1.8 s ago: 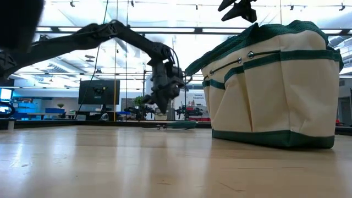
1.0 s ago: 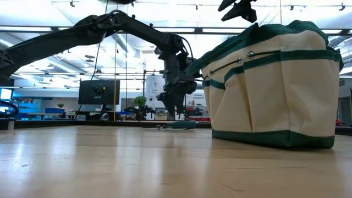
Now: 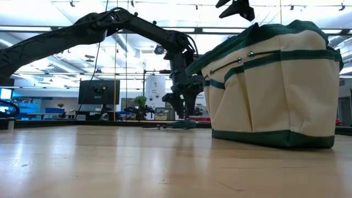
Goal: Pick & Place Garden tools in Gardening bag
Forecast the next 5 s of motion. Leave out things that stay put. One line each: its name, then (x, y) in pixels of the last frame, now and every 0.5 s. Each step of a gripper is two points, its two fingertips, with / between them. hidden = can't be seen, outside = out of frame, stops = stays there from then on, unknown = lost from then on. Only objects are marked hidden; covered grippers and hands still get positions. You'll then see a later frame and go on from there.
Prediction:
green-handled garden tool: (173, 125) (172, 126) (171, 126) (171, 126) (171, 126) (170, 126) (168, 125) (166, 125) stops
robot's left gripper: (183, 119)/(192, 115) (169, 122)/(177, 120) (162, 128)/(168, 126) (163, 128)/(166, 126) (168, 128)/(174, 125) (170, 130)/(175, 128) (169, 129)/(172, 128) (168, 129)/(169, 128) (166, 122)/(166, 122) (169, 125)/(173, 123) (163, 128)/(167, 126)

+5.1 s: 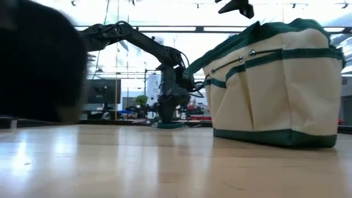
green-handled garden tool: (163, 125) (156, 123) (157, 101) (174, 75) (191, 50) (215, 24) (238, 8) (253, 12) (245, 25) (250, 27) hidden
robot's left gripper: (163, 129)/(167, 127) (157, 127)/(158, 127) (160, 108)/(161, 107) (168, 76)/(169, 74) (191, 52)/(192, 49) (221, 33)/(222, 29) (249, 0)/outside (259, 10)/(259, 5) (253, 24)/(253, 21) (256, 37)/(256, 34) (257, 40)/(255, 34)
robot's right gripper: (215, 3)/(218, 13) (213, 1)/(217, 11) (213, 1)/(217, 11) (213, 1)/(217, 11) (214, 3)/(217, 13) outside/(219, 9) outside/(228, 2) outside stops

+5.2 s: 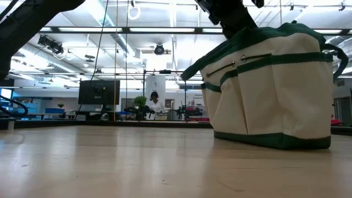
robot's left gripper: (258, 39)/(256, 32) (244, 8)/(246, 2) outside outside outside (149, 4)/outside (125, 45)/(126, 37) (109, 86)/(111, 79) (95, 108)/(96, 102) (98, 103)/(99, 97) (109, 81)/(110, 76)
robot's right gripper: outside outside outside outside outside outside outside/(268, 8) (274, 28)/(270, 42) (272, 49)/(269, 61) (271, 52)/(268, 62) (273, 43)/(269, 53)

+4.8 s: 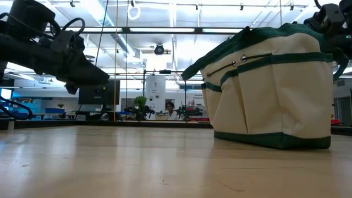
robot's left gripper: (109, 82)/(109, 77) (113, 59)/(113, 53) (111, 52)/(108, 45) (108, 34)/(104, 25) outside outside outside (88, 16)/(82, 7) (89, 24)/(83, 16) stops
robot's right gripper: (271, 48)/(268, 58) (276, 34)/(272, 46) (278, 34)/(273, 45) (280, 29)/(274, 41) (284, 19)/(278, 32) stops

